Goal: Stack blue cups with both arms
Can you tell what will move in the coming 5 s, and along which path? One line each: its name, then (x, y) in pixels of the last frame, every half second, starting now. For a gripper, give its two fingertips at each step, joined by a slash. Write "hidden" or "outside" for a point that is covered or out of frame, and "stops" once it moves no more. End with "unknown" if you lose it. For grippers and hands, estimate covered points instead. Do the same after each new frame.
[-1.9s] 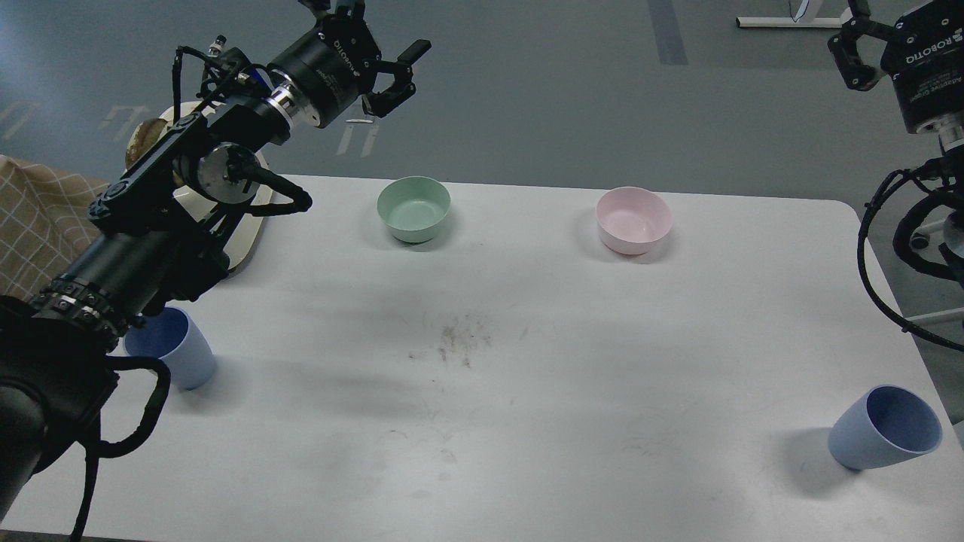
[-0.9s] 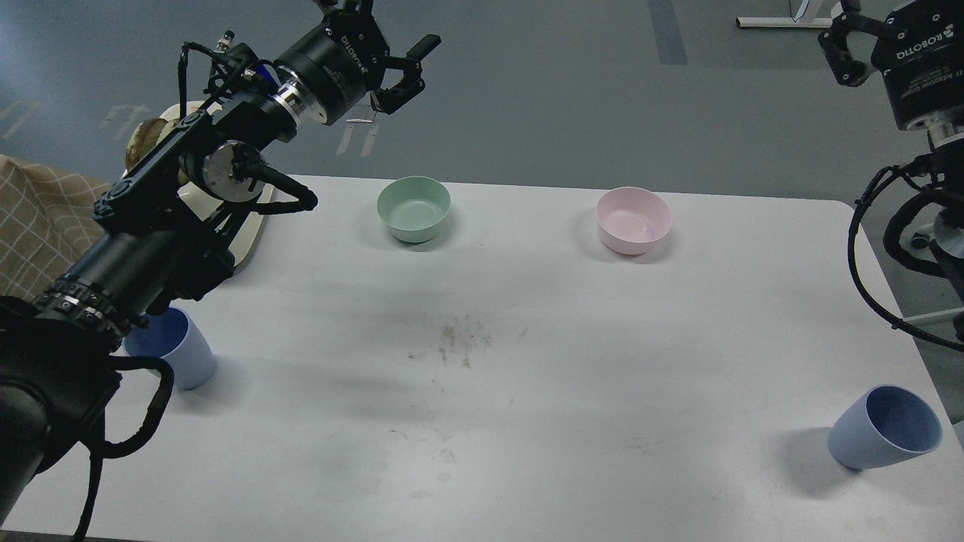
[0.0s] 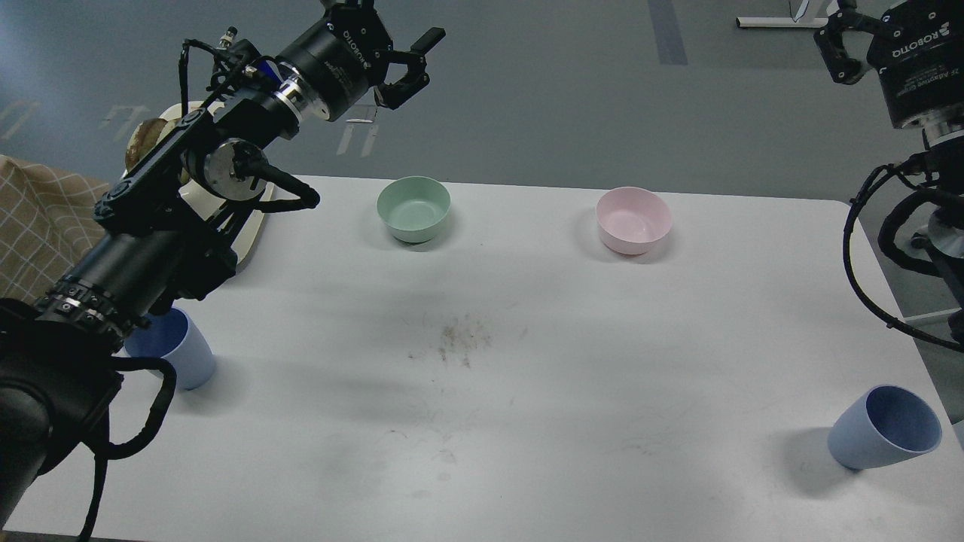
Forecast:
blue cup: (170, 348) (170, 348) (170, 348) (170, 348) (170, 348) (170, 348) (170, 348) (170, 348) (170, 348) (210, 333) (336, 286)
robot's left gripper: outside/(443, 25) outside/(426, 41) outside/(422, 43) outside/(397, 60) (264, 26)/(225, 42) (206, 284)/(158, 255) (170, 328)/(120, 307) (167, 328)/(133, 317) (149, 332)/(149, 332) (157, 329)/(157, 329) (297, 264)/(297, 264)
robot's right gripper: outside outside outside/(790, 12) outside/(834, 37) outside/(837, 36) outside/(837, 39) outside/(826, 50) outside/(822, 56) outside/(821, 62) outside/(820, 63) outside

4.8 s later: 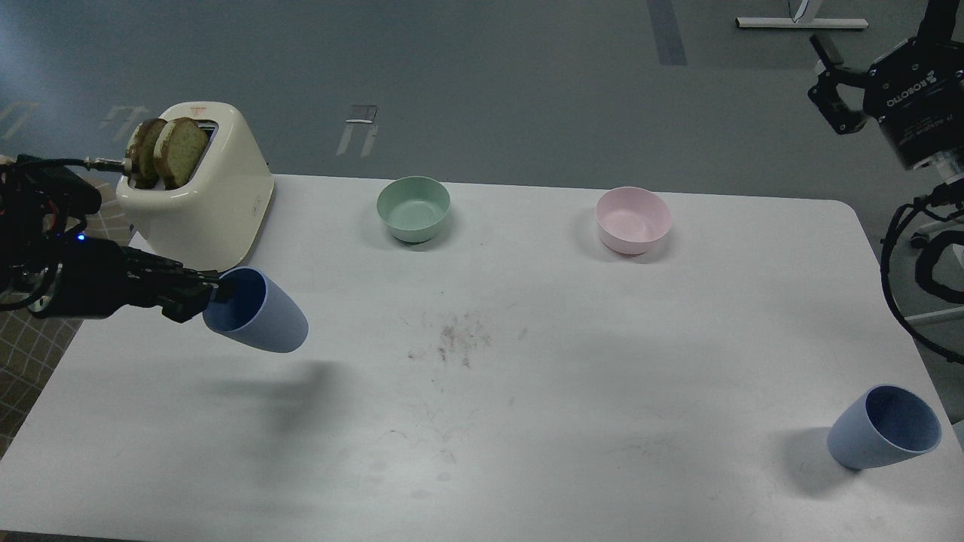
blue cup: (256, 310) (457, 282) (618, 329) (595, 354) (579, 363) stops
robot's left gripper: (232, 292)/(232, 292) (485, 231)/(485, 231) (616, 301)/(616, 301) (585, 333)/(585, 333) (575, 350)/(569, 330) (585, 338)/(560, 279) (644, 149)/(589, 140) outside/(488, 2) outside/(469, 14) outside/(487, 40) outside/(489, 55)
robot's right gripper: outside/(826, 24) outside outside outside outside outside outside (909, 139)/(933, 170) (959, 357)/outside outside (909, 411)/(962, 414)

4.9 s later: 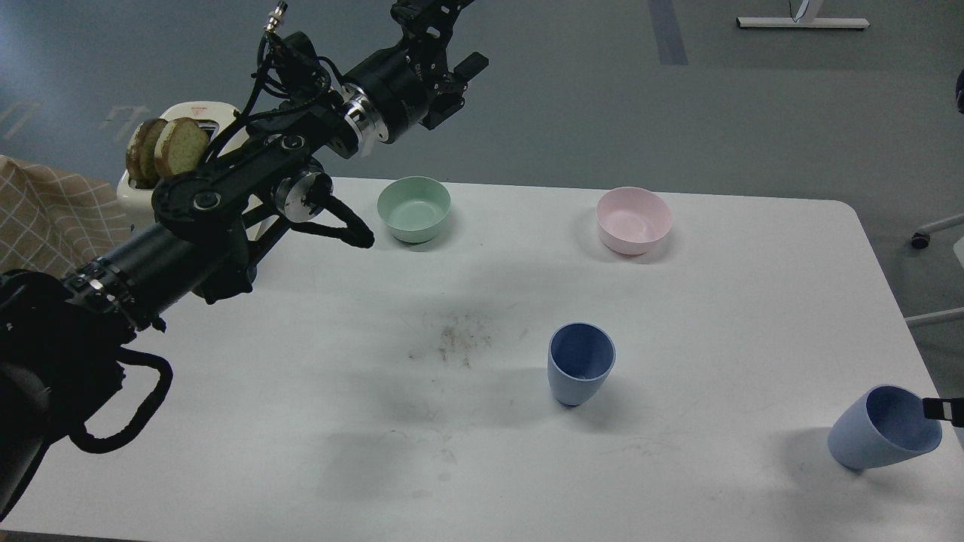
blue cup: (884, 428) (881, 427) (868, 396) (871, 259) (725, 145) (599, 239) (594, 290) (597, 313) (595, 321) (593, 322) (586, 342)
robot's left gripper: outside/(488, 54) outside/(487, 46) outside/(488, 44) outside/(482, 41) outside/(449, 26) outside/(445, 29) outside/(445, 29) outside/(444, 28) outside/(443, 32) outside/(439, 31) outside/(432, 32)
robot's right gripper: (926, 409)/outside (890, 410)/(915, 411) (886, 410)/(886, 410) (903, 260)/(903, 260) (743, 130)/(743, 130) (604, 218)/(604, 218) (594, 272)/(594, 272) (600, 288)/(600, 288) (600, 298)/(600, 298) (595, 304)/(599, 296) (588, 315)/(610, 273)

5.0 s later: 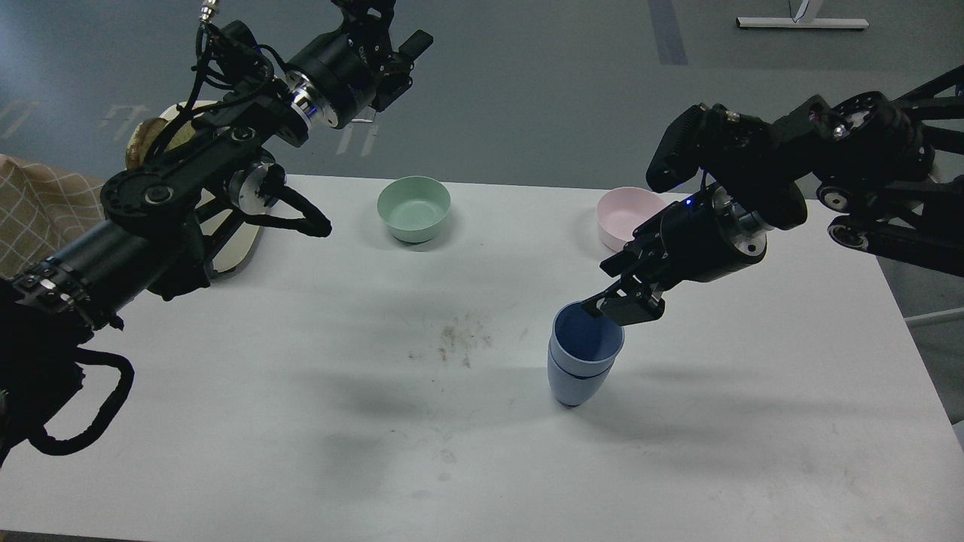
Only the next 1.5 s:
robot's left gripper: outside/(432, 32) outside/(424, 31) outside/(386, 55) outside/(380, 55)
robot's right gripper: (588, 314)/(610, 270) (609, 71)/(659, 46) outside/(759, 0) outside/(748, 10)

